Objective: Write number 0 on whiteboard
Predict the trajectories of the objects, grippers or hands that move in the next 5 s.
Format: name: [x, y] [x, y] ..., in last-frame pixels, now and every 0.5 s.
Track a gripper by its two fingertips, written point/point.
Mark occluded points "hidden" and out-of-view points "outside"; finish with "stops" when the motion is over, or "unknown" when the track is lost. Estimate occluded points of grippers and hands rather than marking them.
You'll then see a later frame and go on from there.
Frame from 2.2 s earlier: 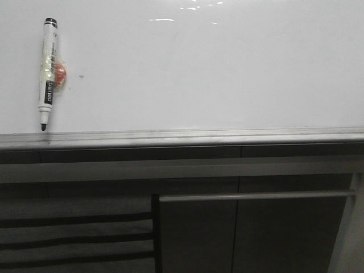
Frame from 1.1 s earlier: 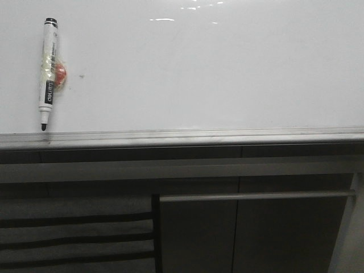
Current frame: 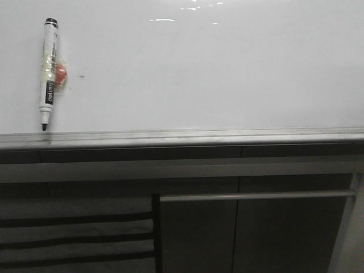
white marker with taped red magnet: [48, 74] [48, 74] [48, 74] [48, 74] [54, 76] [84, 86] [114, 96] [134, 100] [136, 93] [135, 83] [134, 77]
left gripper: outside outside outside outside [56, 92]/[77, 110] [74, 103]/[92, 123] [93, 114]/[107, 136] [105, 117]/[118, 142] [109, 108]/[123, 135] [107, 91]/[121, 124] [102, 76]/[116, 118]
right gripper: outside outside outside outside outside outside outside [243, 77]/[230, 56] [151, 93]/[139, 73] [154, 89]/[141, 69] [151, 85]/[138, 65]

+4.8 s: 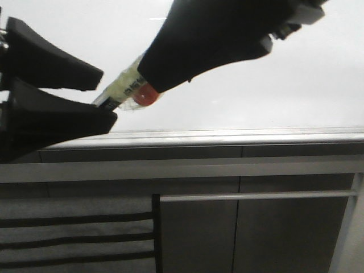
white marker with taped red magnet: [135, 78] [132, 75] [117, 56] [101, 33] [133, 52] [147, 57] [160, 2] [185, 15] [169, 65] [158, 56] [138, 51]
right gripper: [152, 86]/[140, 67] [149, 83]/[136, 62] [132, 65]/[121, 45] [113, 43]/[102, 24] [142, 58]/[130, 35] [156, 65]/[144, 44] [169, 8]/[162, 0] [198, 26]/[190, 11] [185, 82]/[176, 56] [180, 75]/[172, 56] [167, 71]/[154, 51]

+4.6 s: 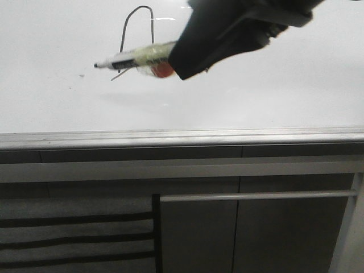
white marker with taped red magnet: [156, 54] [133, 51] [101, 49] [66, 47] [56, 43] [55, 46] [51, 51] [42, 61] [24, 59] [28, 70] [31, 81]
left gripper: outside outside [17, 20]/[21, 91] [24, 30]/[24, 90] [26, 40]/[25, 83] [25, 42]/[24, 84] [29, 45]/[27, 83] [38, 50]/[37, 79] [49, 41]/[35, 77] [61, 45]/[49, 78] [69, 44]/[62, 76]
right gripper: [179, 74]/[171, 56] [164, 70]/[150, 49] [136, 70]/[118, 47] [99, 71]/[78, 47] [77, 68]/[76, 41] [49, 73]/[101, 40] [33, 75]/[117, 39] outside outside outside outside

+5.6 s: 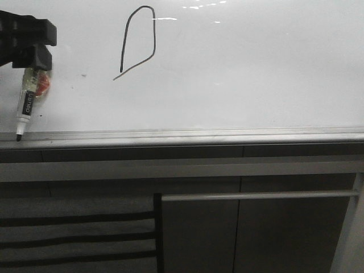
left gripper: [56, 35]/[51, 63] [33, 10]/[37, 26] outside outside outside outside outside outside outside outside outside

